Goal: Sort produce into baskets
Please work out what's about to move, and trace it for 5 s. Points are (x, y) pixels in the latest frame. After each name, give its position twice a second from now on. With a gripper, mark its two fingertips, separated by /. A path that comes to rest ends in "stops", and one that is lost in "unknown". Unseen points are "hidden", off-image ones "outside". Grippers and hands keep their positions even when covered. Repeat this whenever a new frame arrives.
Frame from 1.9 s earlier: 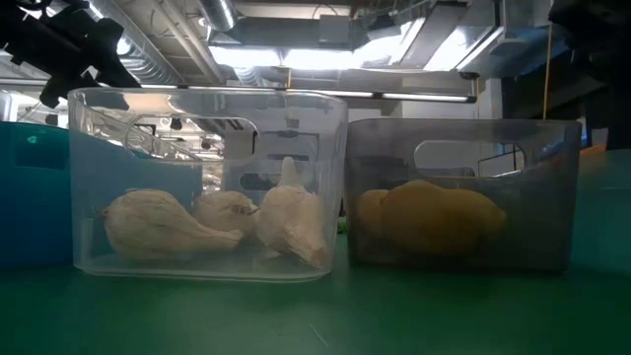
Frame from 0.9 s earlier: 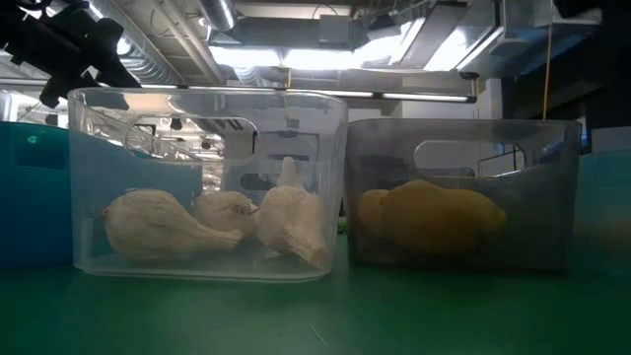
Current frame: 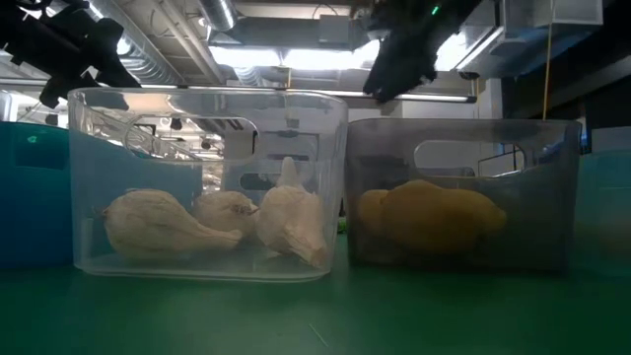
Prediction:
green vegetable: (342, 226) (342, 226) (342, 226) (342, 226) hidden hidden hidden (497, 69) (554, 84) hidden hidden
robot's right gripper: (361, 93)/(375, 102) (325, 177)/(343, 175) (324, 210)/(341, 207) (318, 222)/(337, 219) (325, 228)/(337, 226) (333, 200)/(336, 200) (390, 125)/(392, 127) (488, 70)/(489, 74) (555, 107)/(555, 111) (523, 115)/(524, 117) (418, 114)/(422, 112)

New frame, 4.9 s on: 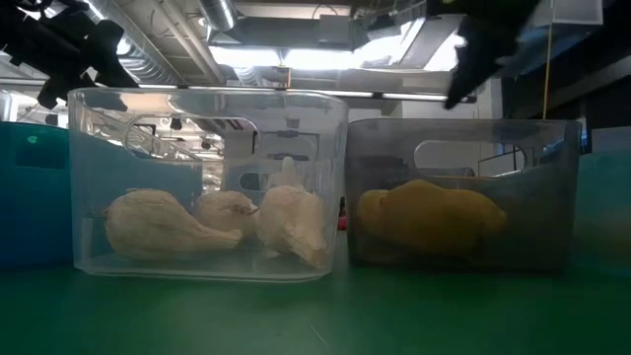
robot's right gripper: (441, 111)/(446, 107) (382, 130)/(378, 130) (361, 139)/(363, 138) (343, 184)/(348, 183) (332, 209)/(345, 204) (334, 225)/(348, 221) (336, 227)/(347, 224) (341, 224)/(345, 223) (357, 199)/(360, 203) (441, 83)/(436, 102) (556, 78)/(538, 93)

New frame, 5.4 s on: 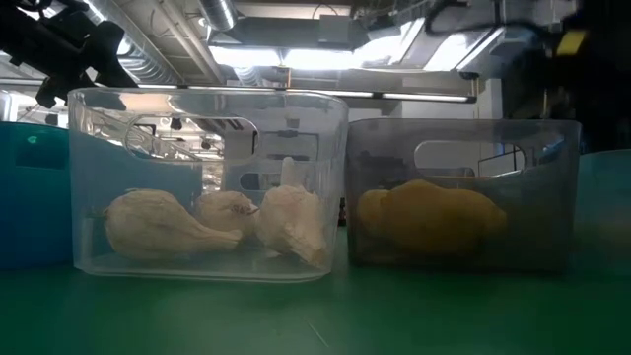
robot's left gripper: (127, 106)/(143, 95) (127, 106)/(143, 95) (127, 106)/(143, 95) (127, 106)/(143, 95) (127, 106)/(143, 95) (127, 106)/(143, 95) (127, 106)/(143, 95) (127, 106)/(143, 95) (172, 78)/(182, 64) (233, 119)/(247, 109) (282, 158)/(290, 151)
robot's right gripper: (621, 197)/(599, 198) (591, 172)/(549, 181) (346, 57)/(349, 65) (277, 129)/(289, 129) (260, 168)/(279, 167) (281, 171)/(297, 169) (315, 183)/(322, 185) (315, 209)/(322, 208) (323, 177)/(328, 183) (373, 67)/(375, 85) (413, 8)/(412, 32)

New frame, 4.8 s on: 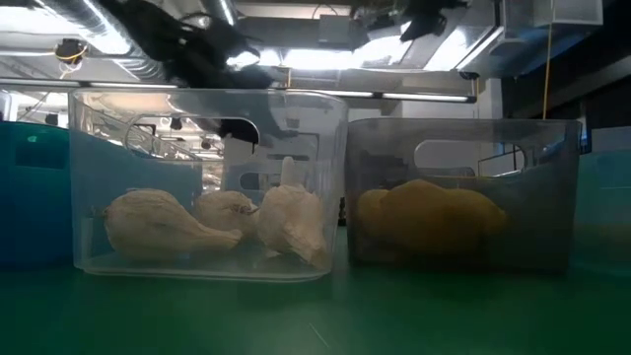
small crimson chili pepper: hidden hidden hidden hidden hidden hidden (360, 86) (410, 42) (478, 64) hidden hidden
robot's left gripper: (269, 143)/(280, 135) (280, 184)/(288, 179) (277, 206)/(283, 204) (281, 220)/(284, 223) (281, 221)/(283, 222) (284, 221)/(285, 221) (319, 152)/(321, 151) (404, 28)/(404, 23) (461, 67)/(465, 62) (510, 113)/(515, 110) (510, 111)/(526, 103)
robot's right gripper: (401, 20)/(400, 41) (425, 10)/(423, 35) (430, 12)/(427, 38) (440, 16)/(436, 42) (441, 16)/(437, 42) outside/(448, 25) outside (517, 27)/(503, 63) (532, 22)/(510, 63) (534, 20)/(512, 63) (539, 16)/(514, 61)

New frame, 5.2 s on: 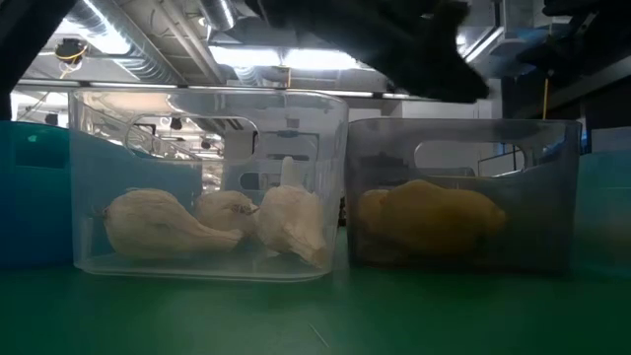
large red pepper: hidden hidden hidden hidden hidden (339, 220) (339, 220) (339, 220) (339, 220) (339, 220) (359, 149)
robot's left gripper: (471, 98)/(488, 93) (324, 104)/(327, 103) (275, 175)/(277, 176) (272, 209)/(271, 212) (274, 216)/(273, 218) (279, 216)/(279, 216) (284, 214)/(285, 214) (289, 213)/(289, 216) (291, 225)/(292, 228) (295, 224)/(295, 224) (305, 183)/(305, 183)
robot's right gripper: (538, 17)/(514, 61) (541, 28)/(519, 71) (538, 31)/(517, 73) (538, 31)/(516, 73) (537, 31)/(516, 72) (537, 31)/(516, 73) (537, 31)/(516, 73) (539, 33)/(518, 74) (540, 35)/(518, 75) (536, 38)/(517, 78) (516, 49)/(505, 80)

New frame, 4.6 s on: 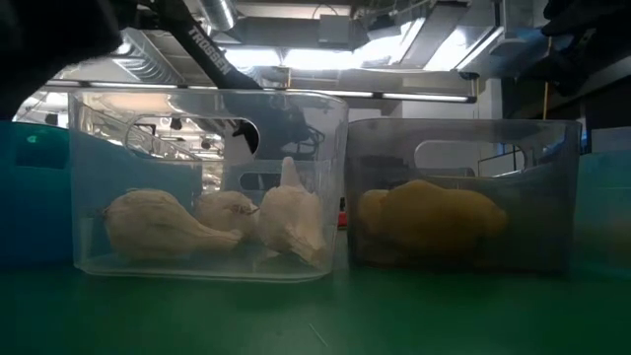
large red pepper: (339, 220) (364, 132) (388, 43) (399, 6) (399, 2) (399, 1) (399, 1) (411, 10) (471, 45) (537, 71) (573, 103)
robot's left gripper: (295, 222)/(295, 222) (311, 165)/(311, 165) (374, 51)/(374, 50) (395, 18)/(395, 18) (396, 14)/(396, 14) (396, 12)/(396, 12) (395, 15)/(396, 14) (380, 57)/(384, 54) (333, 80)/(337, 76) outside outside
robot's right gripper: (536, 37)/(517, 78) (504, 46)/(497, 74) outside/(460, 7) outside outside outside outside outside (440, 13)/(440, 23) (523, 41)/(513, 63) (525, 94)/(521, 114)

